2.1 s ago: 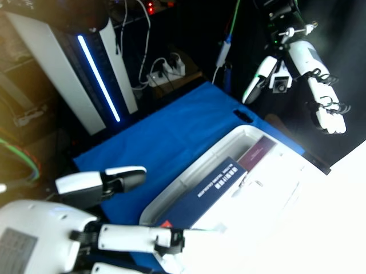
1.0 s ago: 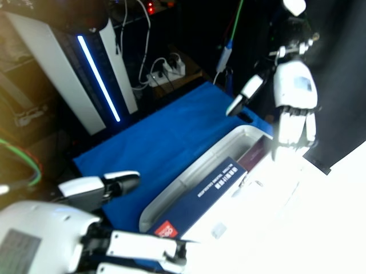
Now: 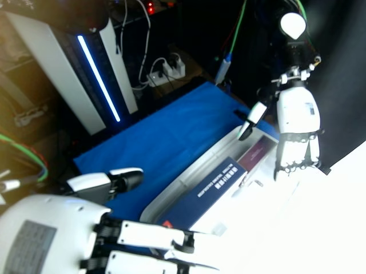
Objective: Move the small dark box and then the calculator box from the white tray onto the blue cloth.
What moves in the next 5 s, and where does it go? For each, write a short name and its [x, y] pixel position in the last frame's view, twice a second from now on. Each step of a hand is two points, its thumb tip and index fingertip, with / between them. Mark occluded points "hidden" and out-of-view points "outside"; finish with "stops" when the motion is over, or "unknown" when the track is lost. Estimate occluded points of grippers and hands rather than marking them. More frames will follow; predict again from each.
small dark maroon and grey box: [260, 159] [260, 159] [264, 149] [267, 138] [248, 124] [218, 111] [208, 106] [198, 102] [196, 104] [196, 107] [196, 108]
left robot hand: [142, 175]/[229, 244] [144, 173]/[232, 237] [145, 170]/[233, 231] [147, 168]/[233, 226] [146, 167]/[232, 224] [145, 167]/[231, 225] [145, 167]/[229, 227] [145, 167]/[228, 229] [145, 167]/[228, 229] [145, 167]/[229, 229] [153, 171]/[241, 228]
right robot hand: [240, 139]/[277, 182] [241, 141]/[274, 179] [250, 132]/[280, 164] [260, 123]/[285, 149] [247, 109]/[264, 133] [223, 94]/[232, 118] [214, 90]/[221, 114] [205, 87]/[211, 110] [201, 89]/[207, 115] [198, 92]/[204, 122] [199, 90]/[219, 126]

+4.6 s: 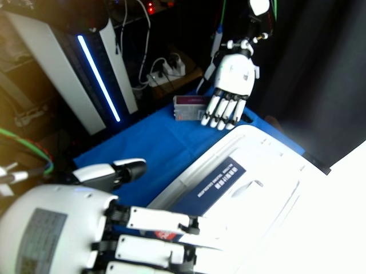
navy and white calculator box: [199, 209] [199, 209] [199, 209] [199, 209] [199, 209] [199, 209] [185, 197] [174, 180] [163, 160] [155, 144] [157, 143]
left robot hand: [145, 167]/[229, 229] [155, 173]/[243, 228] [165, 176]/[254, 231] [175, 177]/[261, 237] [185, 179]/[269, 243] [178, 200]/[224, 240] [160, 192]/[205, 221] [143, 178]/[194, 204] [139, 151]/[178, 174] [138, 130]/[167, 150] [144, 131]/[173, 149]
right robot hand: [198, 93]/[204, 124] [200, 90]/[223, 127] [212, 92]/[250, 131] [231, 99]/[283, 135] [250, 106]/[316, 140] [252, 107]/[319, 140] [249, 111]/[315, 144] [245, 115]/[308, 150] [252, 113]/[319, 145] [258, 112]/[327, 141] [258, 111]/[327, 139]

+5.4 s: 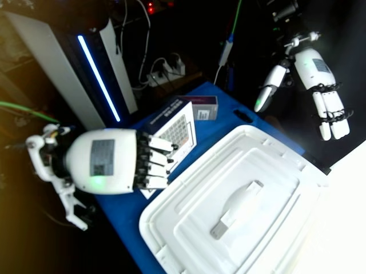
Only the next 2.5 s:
left robot hand: [148, 131]/[177, 148] [149, 131]/[194, 145] [148, 126]/[201, 130] [141, 108]/[202, 101] [145, 108]/[211, 111] [148, 107]/[218, 119]
right robot hand: [257, 111]/[326, 139] [257, 111]/[326, 140] [256, 112]/[324, 141] [253, 112]/[320, 143] [243, 108]/[311, 142] [235, 104]/[303, 142]

